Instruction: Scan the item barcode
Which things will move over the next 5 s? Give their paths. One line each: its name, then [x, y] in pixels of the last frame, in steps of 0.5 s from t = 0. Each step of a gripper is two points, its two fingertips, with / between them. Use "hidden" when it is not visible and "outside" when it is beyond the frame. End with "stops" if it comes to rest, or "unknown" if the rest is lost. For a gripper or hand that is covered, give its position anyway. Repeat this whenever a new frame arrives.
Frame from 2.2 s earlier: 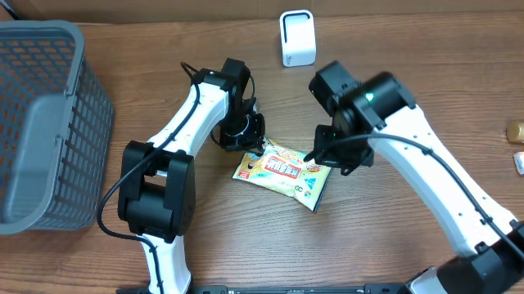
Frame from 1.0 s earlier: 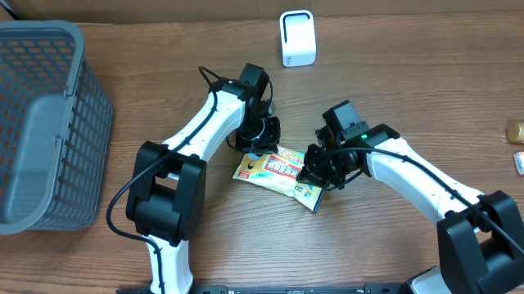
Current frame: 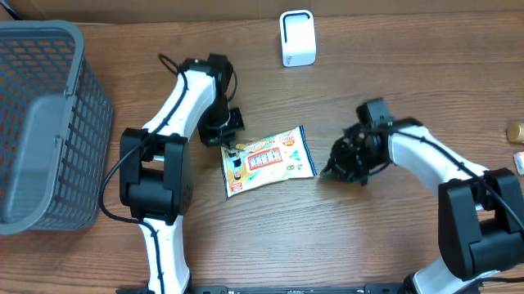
pale yellow printed packet: [267, 162] [267, 162] [267, 162] [267, 162] [267, 162] [271, 160] [287, 149] [289, 154] stops
robot's left gripper: [232, 146]/[232, 146] [228, 135]/[242, 131] [209, 150]/[244, 141] [209, 161]/[245, 152] [210, 164]/[245, 155] [214, 173]/[246, 164] [240, 165]/[267, 155] [260, 156]/[264, 154] [248, 144]/[248, 144] [218, 116]/[243, 113] [239, 147]/[264, 143]
robot's right gripper: [322, 175]/[322, 175] [298, 135]/[326, 145] [301, 134]/[333, 145] [304, 128]/[335, 137] [290, 146]/[309, 152] [299, 149]/[299, 149] [316, 143]/[316, 143] [310, 146]/[314, 149] [334, 139]/[347, 144] [331, 131]/[367, 140] [328, 131]/[364, 141]

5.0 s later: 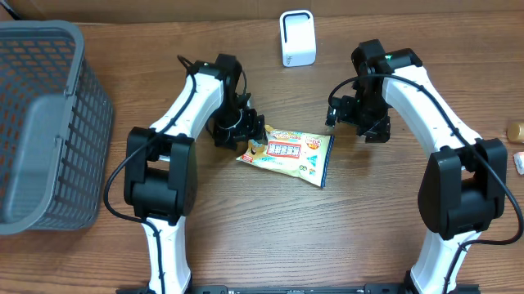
pale yellow printed packet: [289, 154] [289, 155] [287, 157] [279, 151] [248, 128] [211, 121] [187, 124] stops
robot's left gripper: [239, 147]/[264, 143] [254, 148]/[272, 143] [261, 150]/[280, 144] [270, 149]/[270, 149] [246, 116]/[246, 116] [199, 96]/[199, 96] [220, 113]/[238, 112] [159, 120]/[192, 106] [169, 116]/[178, 112] [170, 126]/[181, 121] [169, 128]/[185, 121]
robot's right gripper: [328, 131]/[364, 141] [333, 146]/[346, 151] [314, 157]/[321, 161] [314, 159]/[317, 161] [346, 145]/[348, 145] [354, 144]/[357, 145] [336, 132]/[352, 138] [258, 123]/[280, 127] [235, 138]/[257, 142] [280, 136]/[299, 143] [307, 139]/[326, 147]

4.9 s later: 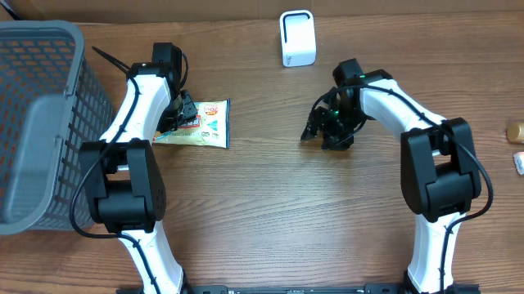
pale yellow printed packet: [187, 124] [187, 124] [187, 124] [187, 124] [187, 124] [187, 124] [204, 132] [226, 141] [249, 151] [252, 153] [248, 154]
robot's left gripper: [169, 127]/[184, 121] [167, 129]/[187, 120] [168, 127]/[190, 118] [170, 126]/[192, 118] [168, 116]/[192, 107] [172, 120]/[195, 112] [187, 127]/[208, 119] [233, 133]/[256, 130] [252, 146]/[276, 146] [232, 117]/[261, 112] [212, 121]/[240, 112]
robot's right gripper: [303, 140]/[322, 148] [316, 137]/[335, 146] [314, 136]/[336, 146] [314, 135]/[336, 146] [314, 135]/[336, 146] [314, 135]/[335, 145] [313, 134]/[335, 144] [313, 133]/[335, 143] [310, 128]/[330, 138] [289, 130]/[312, 135] [263, 147]/[288, 147]

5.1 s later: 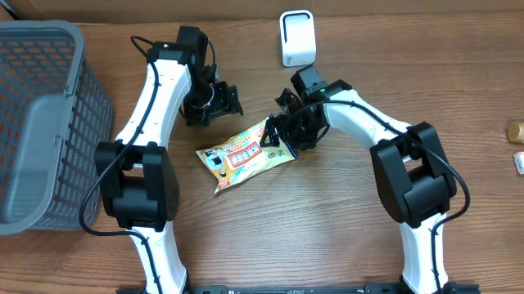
pale yellow printed packet: [246, 154] [229, 155] [264, 136] [336, 127] [277, 145] [317, 146] [348, 165] [366, 176] stops
robot's left gripper: [210, 124]/[239, 115] [200, 133]/[231, 125] [193, 135]/[226, 127] stops
robot's right gripper: [263, 147]/[286, 148] [266, 152]/[266, 152] [301, 134]/[301, 134] [352, 119]/[352, 119] [303, 135]/[303, 135] [368, 110]/[368, 110] [353, 121]/[353, 121] [332, 132]/[335, 132] [310, 154]/[353, 146] [315, 202]/[355, 187] [317, 205]/[352, 187]

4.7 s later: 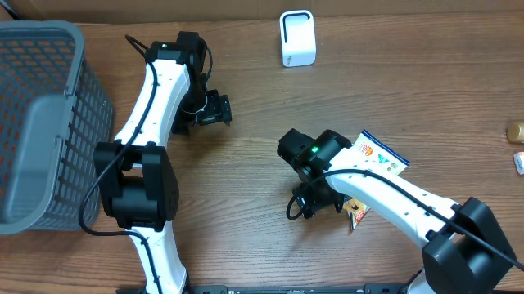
pale yellow printed packet: [366, 176] [366, 176] [377, 183] [343, 160] [289, 143] [323, 149] [351, 156] [354, 162] stops
robot's right gripper: [315, 210]/[352, 191] [326, 212]/[360, 193] [350, 194]/[355, 193] [328, 156]/[328, 156] [279, 132]/[279, 132] [338, 148]/[338, 148] [377, 153]/[399, 165] [369, 139]/[398, 151] [319, 167]/[357, 157] [308, 172]/[344, 156] [313, 176]/[346, 160]

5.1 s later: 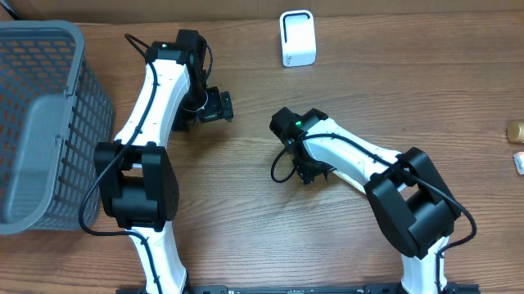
pale yellow printed packet: [354, 162] [357, 166] [332, 154] [302, 151] [323, 162] [348, 169] [350, 170] [349, 173] [336, 163] [302, 135] [276, 134]
robot's right gripper: [317, 175]/[344, 161] [335, 157]/[335, 156] [307, 133]/[307, 133] [277, 119]/[277, 119] [323, 137]/[333, 140] [363, 144]/[379, 149] [347, 131]/[383, 143] [350, 136]/[383, 154] [363, 150]/[363, 150] [324, 85]/[324, 85] [279, 109]/[279, 109]

